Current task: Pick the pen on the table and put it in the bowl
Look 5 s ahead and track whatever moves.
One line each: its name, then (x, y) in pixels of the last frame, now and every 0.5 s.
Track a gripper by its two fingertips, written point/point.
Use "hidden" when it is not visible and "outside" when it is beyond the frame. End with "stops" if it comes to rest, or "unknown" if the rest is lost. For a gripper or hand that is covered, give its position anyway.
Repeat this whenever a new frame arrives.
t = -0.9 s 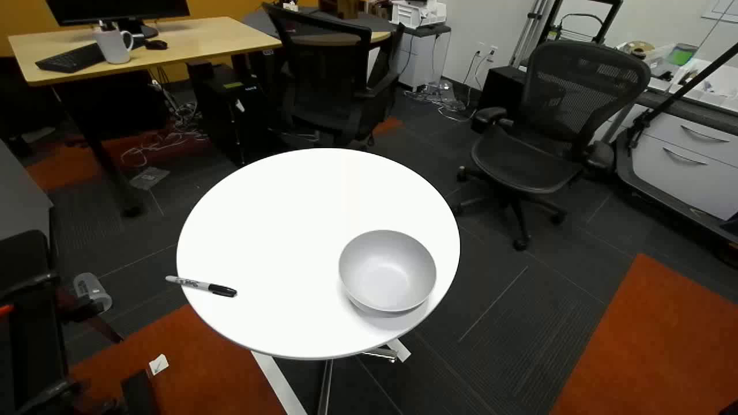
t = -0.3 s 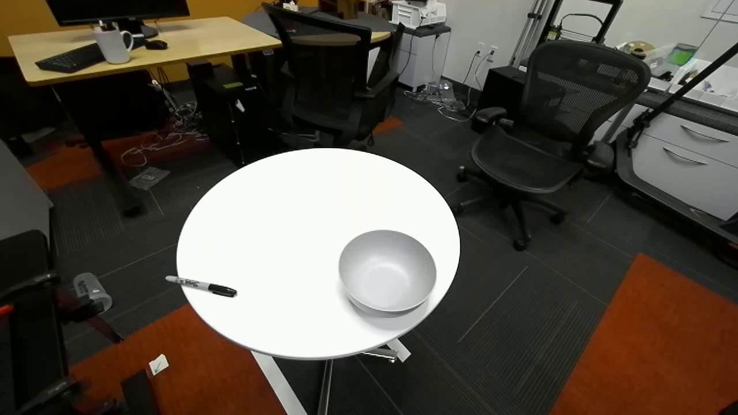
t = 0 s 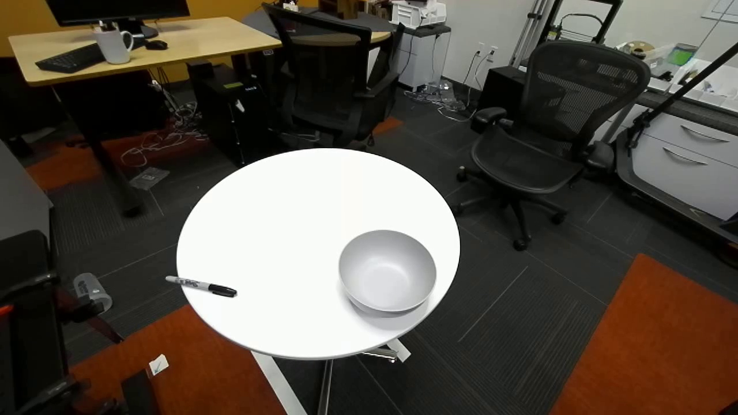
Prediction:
grey marker pen with black cap: (202, 286) (202, 286) (202, 286) (202, 286) (202, 286) (202, 286) (202, 286) (202, 285) (207, 275) (217, 263) (250, 214)
gripper: outside (71, 122)/(107, 83) (129, 189)/(167, 148) (162, 251)/(203, 211) (174, 285)/(217, 246) (181, 288)/(219, 252) (188, 296)/(225, 262) (199, 295)/(225, 271) (214, 282)/(220, 277) (226, 269)/(232, 264) (258, 221)/(263, 215)

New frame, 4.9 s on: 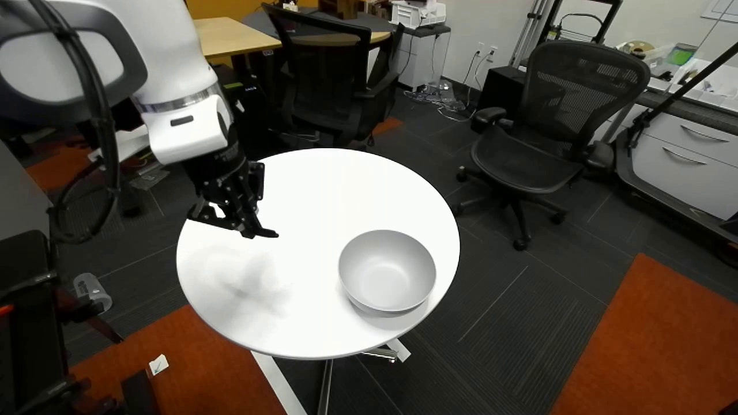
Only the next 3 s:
grey marker pen with black cap: (241, 227) (276, 180) (318, 191) (362, 207) (375, 232) (381, 259) (386, 282)
gripper: (252, 234)/(257, 228) (283, 184)/(288, 178) (337, 176)/(341, 171) (377, 209)/(379, 204) (384, 240)/(386, 234) (387, 257)/(392, 241) (386, 262)/(398, 225)

